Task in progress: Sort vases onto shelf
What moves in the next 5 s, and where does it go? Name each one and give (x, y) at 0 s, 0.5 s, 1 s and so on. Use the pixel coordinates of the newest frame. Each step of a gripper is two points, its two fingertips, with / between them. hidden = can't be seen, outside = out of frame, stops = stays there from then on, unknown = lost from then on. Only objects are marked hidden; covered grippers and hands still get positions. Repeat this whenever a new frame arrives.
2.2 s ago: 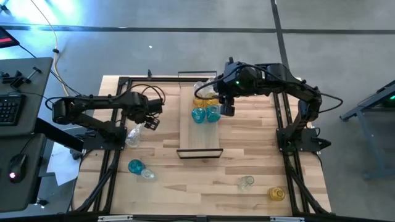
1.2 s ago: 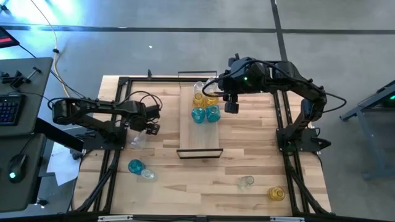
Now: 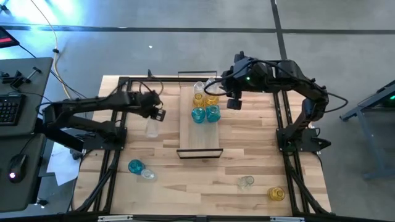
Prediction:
clear textured glass vase: (152, 127) (161, 116) (170, 105) (179, 94) (182, 91) (185, 89) stops
robot's left gripper: (154, 113)/(157, 114) (159, 96)/(162, 97) (170, 83)/(173, 84) (179, 81)/(182, 83) (183, 78)/(185, 80) (185, 77)/(188, 79) (185, 77)/(187, 78) (185, 77)/(188, 79) (185, 75)/(190, 77) (186, 74)/(191, 77) (181, 68)/(186, 71)
robot's right gripper: (220, 87)/(221, 78) (225, 84)/(227, 75) (230, 83)/(232, 74) stops

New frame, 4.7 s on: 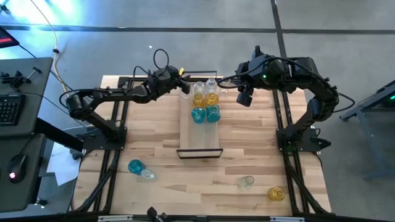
robot's left gripper: (185, 72)/(190, 75) (178, 72)/(183, 76) (160, 98)/(160, 103) (151, 128)/(150, 134) stops
robot's right gripper: (232, 82)/(235, 73) (232, 82)/(235, 73) (229, 90)/(232, 82) (231, 132)/(235, 126) (257, 180)/(262, 174) (281, 200)/(287, 195) (277, 202)/(287, 196) (275, 198)/(288, 191) (270, 196)/(283, 189) (271, 199)/(283, 192) (272, 201)/(284, 193)

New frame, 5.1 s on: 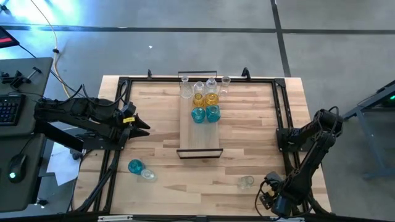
amber glass vase: (276, 194) (276, 194) hidden hidden hidden hidden hidden hidden hidden (216, 127) (209, 127)
robot's right gripper: (272, 200)/(284, 193) (274, 201)/(283, 195) (274, 201)/(283, 195) (271, 192)/(280, 186) (275, 180)/(285, 174) (265, 161)/(275, 155) (253, 144)/(262, 137) (240, 130)/(248, 123) (224, 128)/(231, 120) (216, 132)/(221, 124) (209, 131)/(213, 122)

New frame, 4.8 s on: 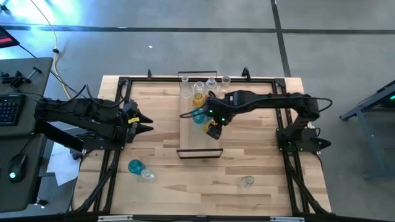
amber glass vase: (210, 127) (207, 128) (204, 129) (206, 131) stops
robot's right gripper: (211, 131)/(215, 123) (204, 134)/(207, 125) (204, 137)/(207, 128) (207, 138)/(209, 129) (207, 139)/(209, 128) (206, 139)/(208, 128) (205, 138)/(207, 128) (206, 140)/(208, 129) (200, 136)/(203, 124) (202, 130)/(206, 119) (208, 123)/(208, 122)

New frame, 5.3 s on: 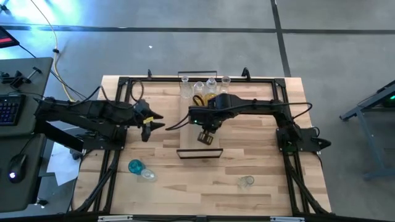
amber glass vase: (206, 134) (206, 134) (205, 134) (201, 133) (197, 133) (192, 133) (187, 132) stops
robot's left gripper: (163, 118)/(165, 124) (163, 111)/(164, 118) (158, 108)/(159, 115) (158, 108)/(159, 115) (158, 108)/(159, 115) (158, 108)/(159, 115) (158, 108)/(159, 114) (158, 124)/(157, 130) (169, 143)/(168, 146) (178, 136)/(178, 136) (184, 141)/(184, 141)
robot's right gripper: (208, 127)/(208, 127) (219, 135)/(219, 135) (209, 135)/(209, 135) (212, 133)/(212, 133) (201, 134)/(201, 134) (195, 133)/(195, 133) (189, 130)/(189, 130) (193, 117)/(193, 117) (201, 99)/(201, 99) (205, 101)/(205, 101) (207, 93)/(207, 93)

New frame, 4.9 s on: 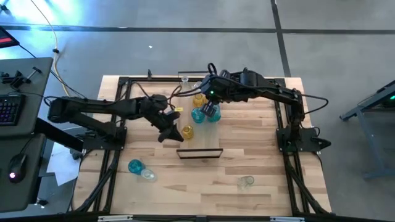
amber glass vase: (187, 133) (187, 133) (187, 133) (187, 133) (187, 133) (187, 132) (187, 132) (187, 130) (187, 126) (186, 121) (186, 116)
robot's left gripper: (183, 141)/(183, 141) (187, 144)/(187, 144) (190, 141)/(190, 141) (187, 146)/(187, 146) (188, 142)/(188, 142) (188, 138)/(188, 138) (188, 136)/(188, 136) (189, 137)/(189, 137) (189, 131)/(189, 131) (188, 126)/(188, 126) (188, 123)/(188, 123)
robot's right gripper: (207, 94)/(207, 94) (207, 90)/(207, 90) (208, 90)/(208, 90) (208, 90)/(208, 90) (208, 90)/(208, 90) (208, 90)/(208, 90) (209, 88)/(209, 88) (211, 86)/(211, 86) stops

